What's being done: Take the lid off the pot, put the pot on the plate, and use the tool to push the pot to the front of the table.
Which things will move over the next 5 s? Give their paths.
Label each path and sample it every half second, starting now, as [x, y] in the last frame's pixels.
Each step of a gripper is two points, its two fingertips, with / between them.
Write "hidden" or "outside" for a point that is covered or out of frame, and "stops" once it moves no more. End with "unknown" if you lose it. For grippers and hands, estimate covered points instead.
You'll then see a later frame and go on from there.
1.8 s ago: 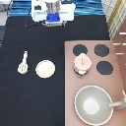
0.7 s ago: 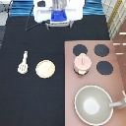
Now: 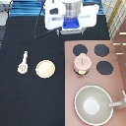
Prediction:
gripper: [61, 35]/[79, 34] [72, 44]/[89, 42] [76, 54]/[92, 52] [74, 58]/[89, 57] [74, 62]/[88, 61] [75, 64]/[88, 63] [79, 63]/[85, 63] [82, 63]/[83, 63] [87, 58]/[88, 58] [89, 47]/[90, 47] [89, 38]/[91, 38]

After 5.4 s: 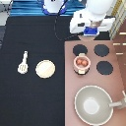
pink pot lid: [87, 34] [80, 37] [80, 41] [79, 45] [78, 49] [78, 49] [79, 49] [79, 49] [79, 49] hidden hidden
gripper: [87, 35]/[88, 35] [80, 38]/[81, 37] [77, 43]/[78, 43] [77, 47]/[78, 47] [77, 50]/[78, 50] [79, 49]/[80, 49] [75, 45]/[85, 45] [74, 42]/[88, 41] [70, 44]/[85, 43] [65, 51]/[80, 51] [65, 59]/[80, 59]

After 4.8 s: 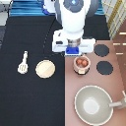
pink pot with food: [82, 64] [82, 64] [82, 64] [82, 64] [82, 64] [81, 65] [81, 63] [78, 58] [71, 55] [61, 55] [52, 55]
gripper: [65, 56]/[80, 56] [66, 62]/[80, 63] [66, 64]/[79, 64] [66, 64]/[79, 65] [69, 64]/[75, 65] [72, 65]/[74, 65] [71, 63]/[73, 63] [68, 58]/[70, 58] [61, 55]/[64, 55] [52, 55]/[54, 55] [42, 55]/[44, 55]

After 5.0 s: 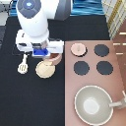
pink pot with food: [52, 55] [41, 55] [34, 60] [36, 65] [41, 68] [45, 69] [45, 68] [45, 65] stops
gripper: [42, 55]/[44, 55] [32, 54]/[35, 55] [25, 59]/[28, 59] [28, 64]/[30, 64] [34, 68]/[36, 68] [37, 69]/[39, 69] [38, 68]/[40, 68] [38, 66]/[40, 66] [30, 64]/[40, 64] [21, 58]/[35, 59] [12, 55]/[27, 56]

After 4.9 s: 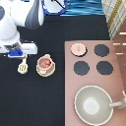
wooden slotted spatula: [23, 63] [23, 63] [23, 63] [23, 63] [23, 63] [23, 63] [24, 63] [22, 62] [27, 54] [34, 46] [43, 40]
gripper: [14, 55]/[29, 56] [7, 53]/[22, 53] [10, 57]/[23, 57] [15, 60]/[27, 60] [19, 60]/[31, 60] [22, 57]/[32, 57] [24, 56]/[27, 56] [23, 55]/[26, 55] [26, 47]/[29, 47] [33, 38]/[36, 38] [42, 34]/[45, 34]

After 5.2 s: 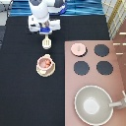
pink pot with food: [45, 64] [45, 64] [45, 68] [44, 73] [43, 80] [42, 87] [42, 87] [42, 87] [42, 88] [40, 96] [38, 103]
round wooden plate: [46, 68] [46, 68] [46, 72] [45, 76] [44, 83] [44, 90] [44, 90] [44, 90] [43, 91] [41, 98] [39, 105]
wooden slotted spatula: [47, 39] [48, 39] [46, 48] [45, 56] [44, 62] [43, 67] [45, 65] [47, 64] [49, 64] [46, 72] [43, 79]
gripper: [45, 33]/[48, 33] [47, 34]/[50, 34] [45, 43]/[48, 43] [44, 50]/[46, 50] [42, 56]/[45, 56] [41, 59]/[44, 59] [47, 50]/[49, 49] [48, 47]/[51, 47] [47, 57]/[50, 56] [45, 65]/[48, 65] [42, 72]/[45, 72]

